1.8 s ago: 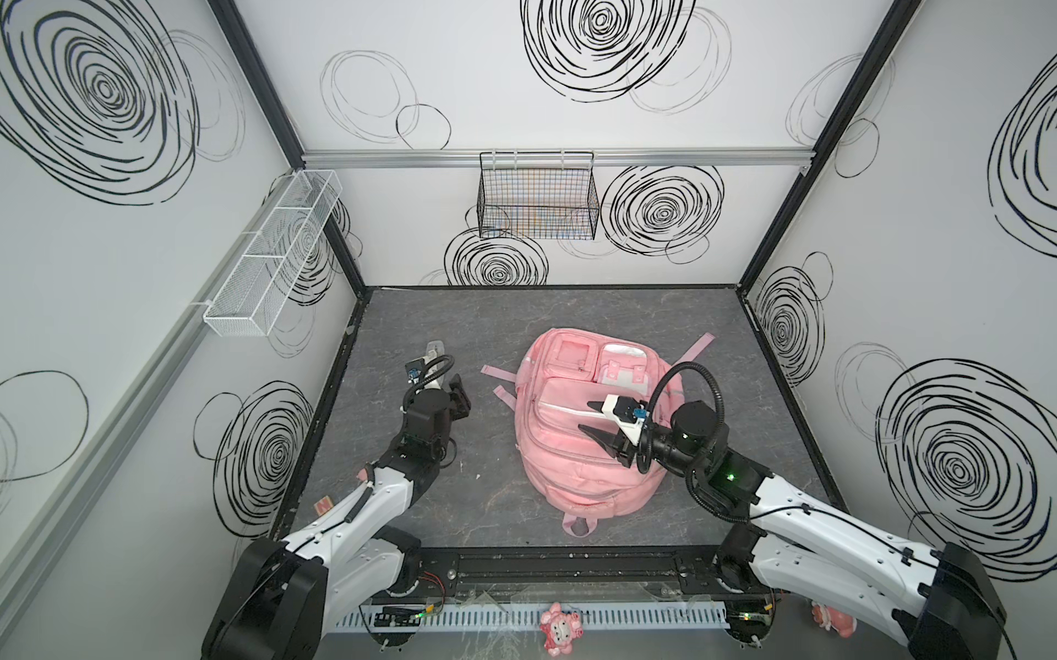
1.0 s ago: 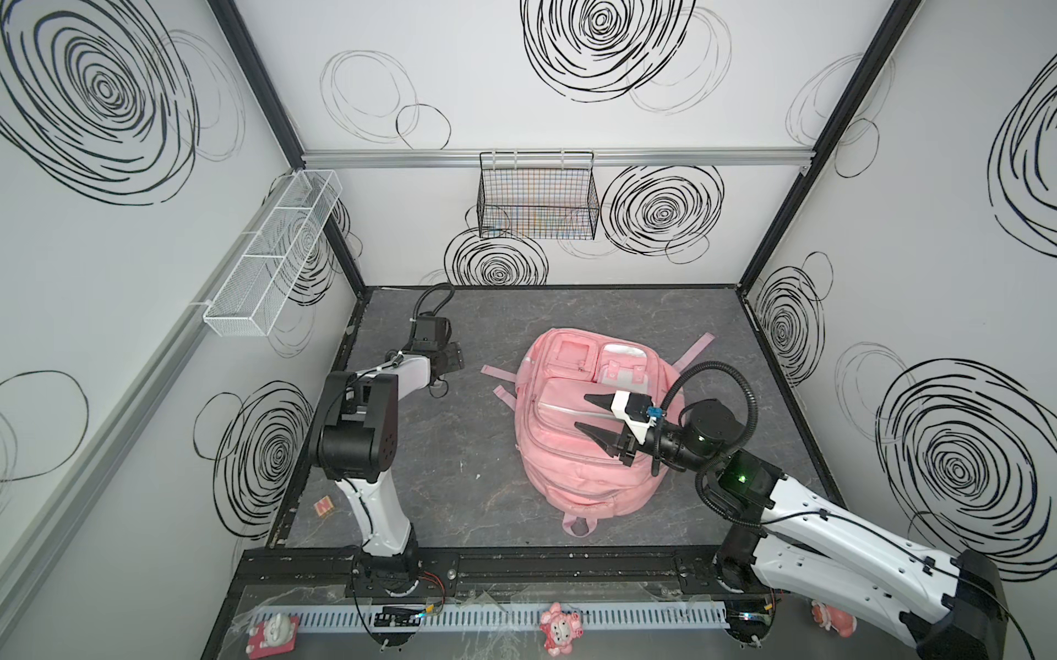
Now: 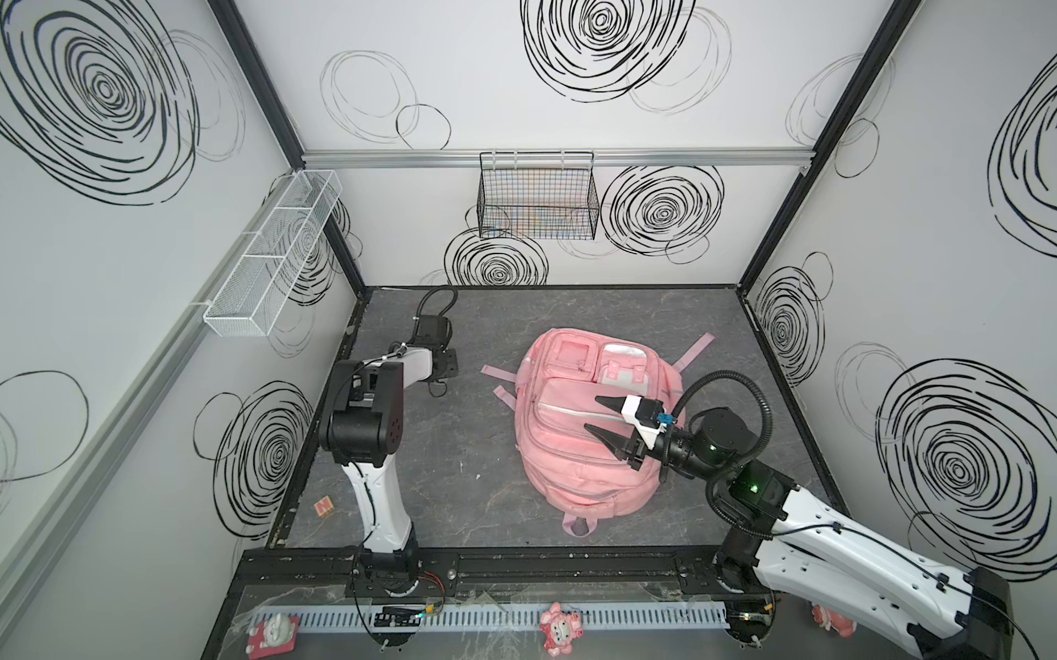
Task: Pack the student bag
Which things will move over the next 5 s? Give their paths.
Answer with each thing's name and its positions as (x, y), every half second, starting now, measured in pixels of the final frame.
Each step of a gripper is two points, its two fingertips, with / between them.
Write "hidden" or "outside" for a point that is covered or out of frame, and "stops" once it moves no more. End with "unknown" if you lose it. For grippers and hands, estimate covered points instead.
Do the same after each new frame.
clear plastic pencil case: hidden (502, 323) (535, 346) (559, 358) (581, 359) (638, 353) (691, 353) (685, 357) (680, 360) (680, 360) (675, 369)
robot's left gripper: (432, 370)/(449, 367) (453, 332)/(472, 330) (532, 360)/(551, 371) (537, 366)/(557, 377) (553, 375)/(573, 389) (555, 358)/(578, 395) (576, 399)/(581, 433) (575, 406)/(578, 436) (578, 412)/(579, 429) (580, 424)/(580, 425) (578, 380)/(578, 381)
robot's right gripper: (584, 429)/(594, 403) (572, 394)/(586, 372) (563, 365)/(575, 351) (568, 361)/(581, 354) (561, 367)/(563, 366) (653, 340)/(657, 339) (675, 352)/(679, 351) (671, 356)/(676, 355) (668, 359)/(672, 358) stops

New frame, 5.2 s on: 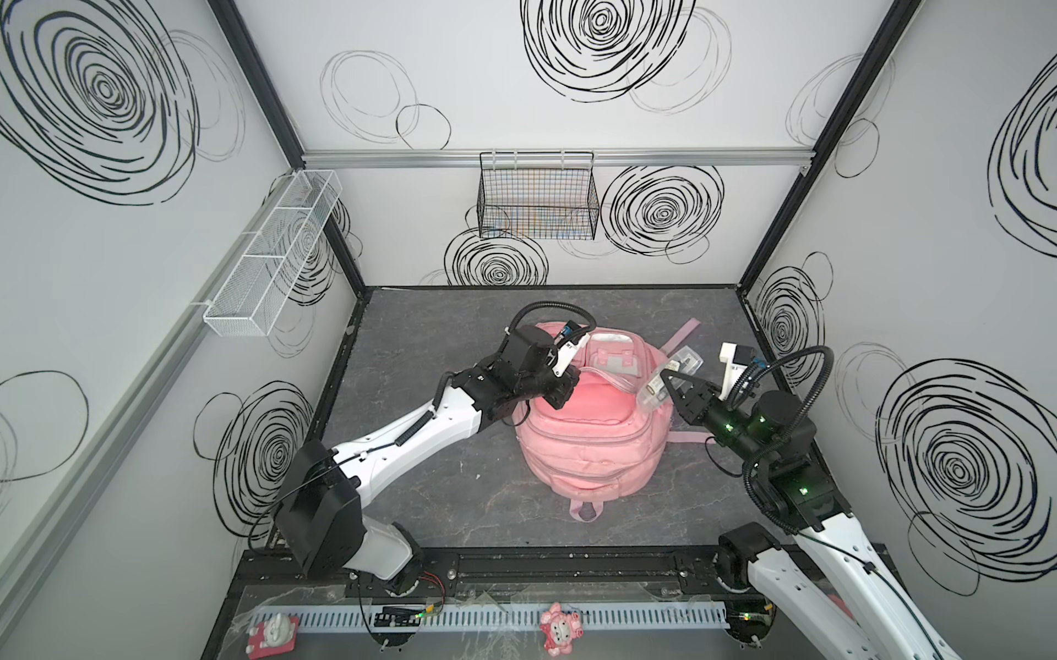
clear plastic pencil case: (671, 376) (642, 396) (616, 404) hidden hidden hidden hidden hidden hidden hidden hidden
robot's left gripper: (577, 370)/(577, 371) (583, 369)/(584, 370) (595, 370)/(597, 371) (558, 333)/(573, 337) (469, 386)/(488, 383) (439, 371)/(461, 367) (446, 366)/(469, 366) (520, 366)/(536, 400) (565, 392)/(567, 425) (573, 400)/(571, 426) (575, 414)/(575, 415)
robot's right gripper: (661, 373)/(664, 374) (632, 401)/(633, 404) (608, 387)/(615, 398) (635, 389)/(647, 400) (534, 429)/(556, 423) (537, 437)/(557, 410) (556, 420)/(560, 413) (586, 424)/(588, 419) (590, 428)/(591, 423) (587, 434)/(588, 429) (588, 426)/(599, 406)

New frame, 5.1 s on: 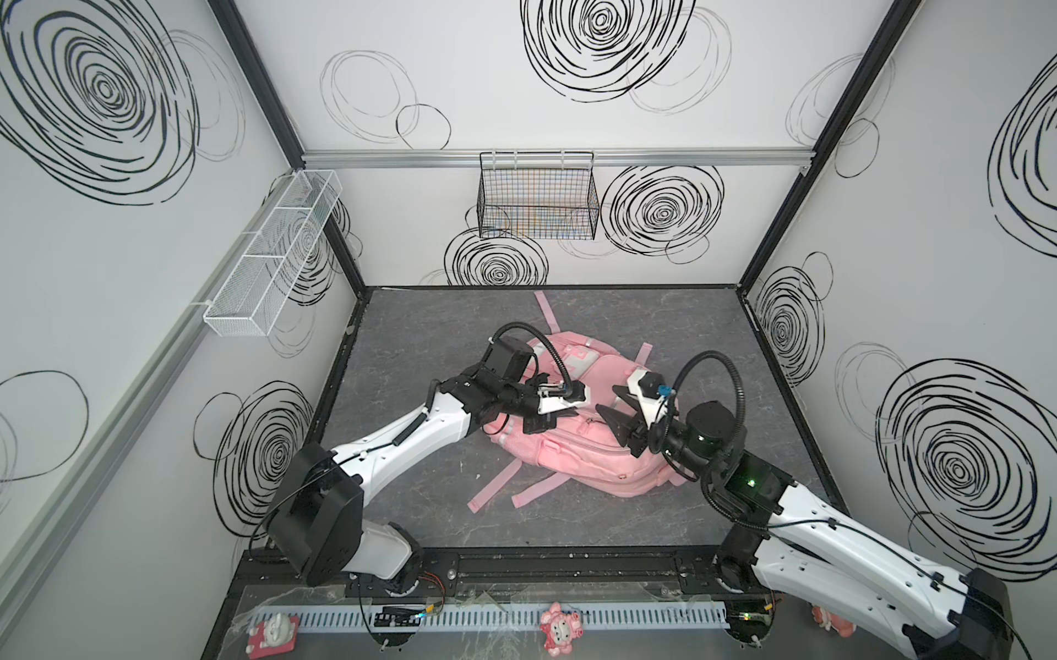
pink backpack: (585, 414) (580, 406) (576, 399) (572, 399) (571, 399) (572, 399) (573, 398) (573, 398) (569, 398) stops
robot's left gripper: (577, 410)/(577, 411) (584, 396)/(584, 397) (589, 400)/(590, 401) (586, 399)/(587, 400) (586, 399)/(586, 400) (586, 399)/(586, 400) (590, 399)/(590, 400) (581, 395)/(582, 396) (590, 393)/(595, 422) (594, 415)/(594, 416) (590, 419)/(590, 422)
robot's right gripper: (595, 408)/(610, 391) (595, 421)/(604, 418) (599, 407)/(611, 405) (591, 405)/(603, 403) (598, 402)/(602, 401) (602, 403)/(604, 402) (619, 400)/(621, 399) (632, 397)/(634, 397) (612, 416)/(613, 416) (610, 422)/(611, 422) (635, 406)/(636, 406)

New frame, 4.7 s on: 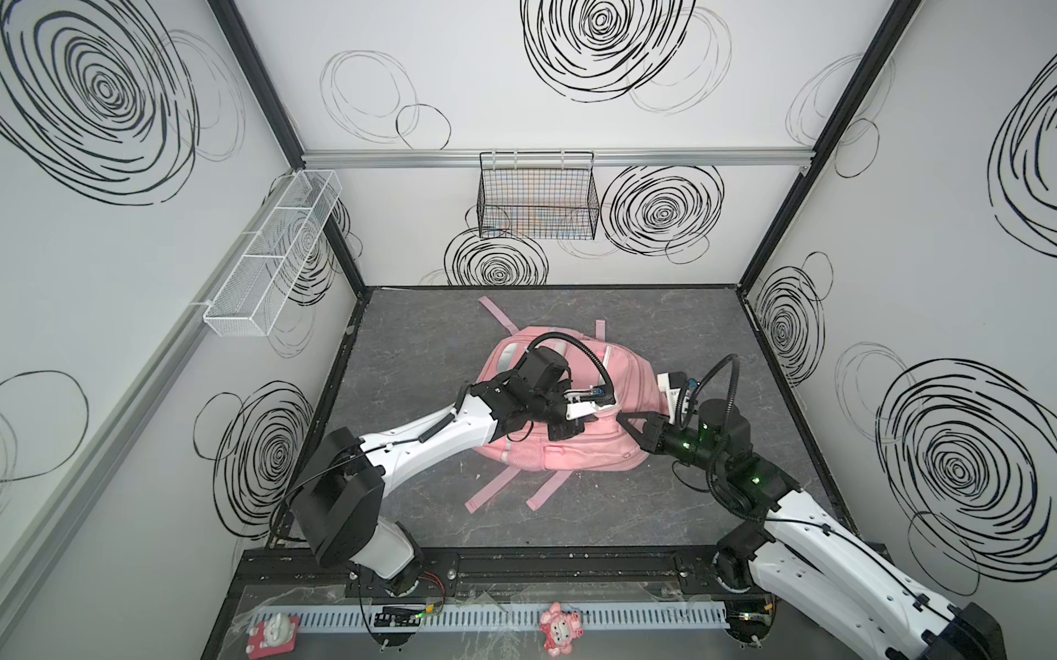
robot's left gripper: (595, 414)/(596, 417) (572, 426)/(572, 429) (568, 426)/(568, 429) (568, 425)/(568, 429) (575, 402)/(578, 442) (587, 411)/(592, 439) (592, 423)/(593, 426) (579, 422)/(579, 425) (561, 413)/(563, 429) (594, 407)/(604, 443) (599, 417)/(599, 418)
robot's right gripper: (619, 417)/(620, 417) (654, 391)/(654, 391) (611, 411)/(620, 408) (595, 428)/(603, 424) (599, 427)/(599, 427) (592, 432)/(593, 432) (605, 423)/(606, 423) (644, 398)/(644, 398) (635, 393)/(636, 393) (626, 404)/(626, 404) (627, 403)/(628, 403)

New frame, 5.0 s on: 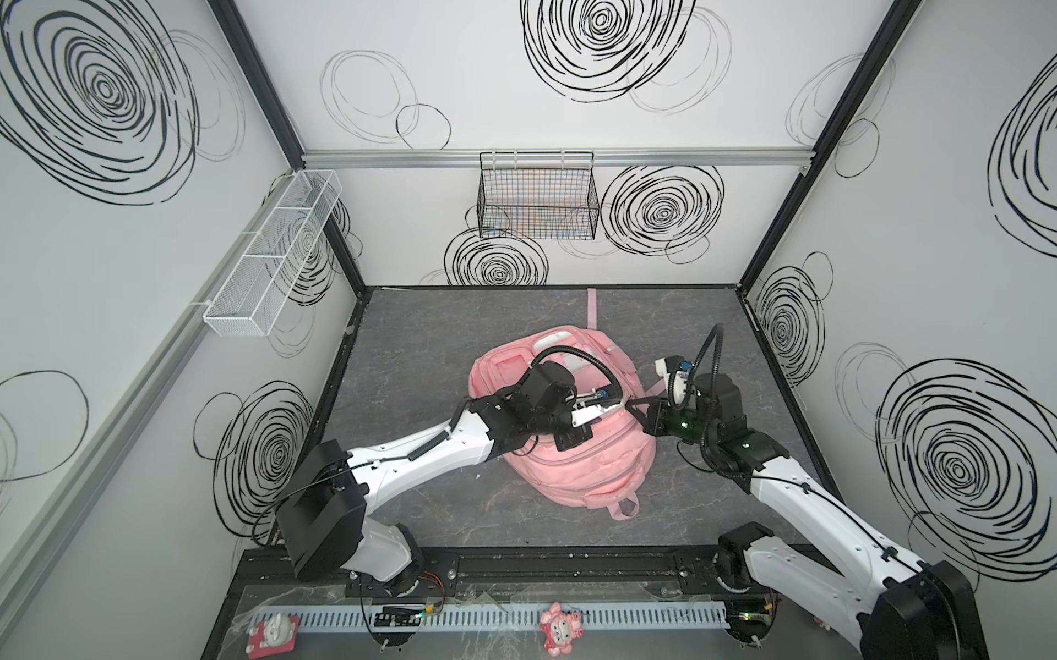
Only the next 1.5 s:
robot's left gripper: (599, 417)/(599, 418) (585, 412)/(586, 414) (458, 345)/(494, 355) (412, 381)/(451, 380)
robot's right gripper: (627, 403)/(628, 403) (627, 400)/(629, 400) (683, 362)/(710, 370) (692, 379)/(724, 384)

